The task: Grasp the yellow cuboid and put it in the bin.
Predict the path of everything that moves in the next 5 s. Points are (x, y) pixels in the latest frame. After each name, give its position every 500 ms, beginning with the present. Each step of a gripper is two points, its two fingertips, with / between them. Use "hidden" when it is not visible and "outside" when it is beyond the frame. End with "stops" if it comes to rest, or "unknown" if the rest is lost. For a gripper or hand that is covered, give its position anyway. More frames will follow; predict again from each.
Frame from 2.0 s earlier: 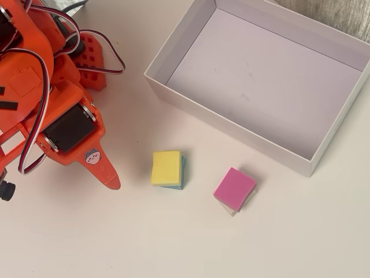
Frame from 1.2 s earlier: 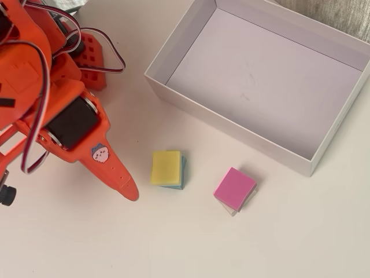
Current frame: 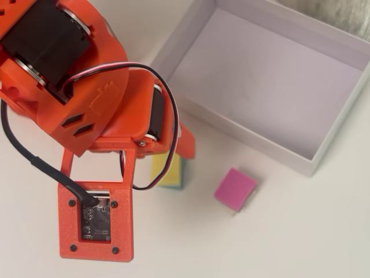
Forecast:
yellow cuboid: (166, 168) (166, 168) (166, 168) (166, 168) (166, 168) (164, 168) (162, 166) (189, 136) (247, 94) (287, 96) (320, 97)
gripper: (144, 155)/(183, 157) (135, 162)/(178, 168) (141, 167)/(183, 173) (147, 168)/(181, 172) (152, 171)/(181, 175) (151, 171)/(174, 174) (154, 172)/(170, 174) (162, 165)/(179, 165) (233, 70)/(250, 60) (243, 65)/(299, 27) (238, 145)/(298, 117)

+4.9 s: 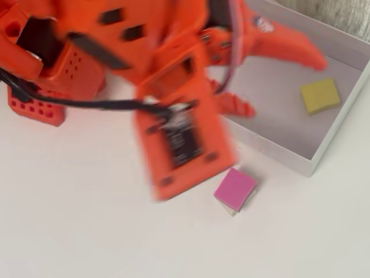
gripper: (256, 112)/(317, 79) (135, 211)/(159, 212) (112, 181)/(127, 186) (117, 180)/(117, 180) (116, 183)/(116, 183) (113, 186)/(113, 186) stops

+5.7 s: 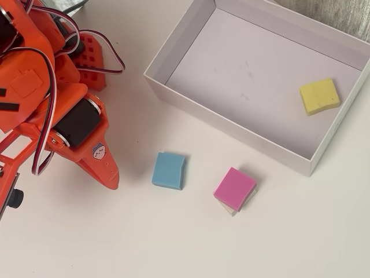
gripper: (113, 186)/(113, 186) (124, 189)/(124, 189) stops

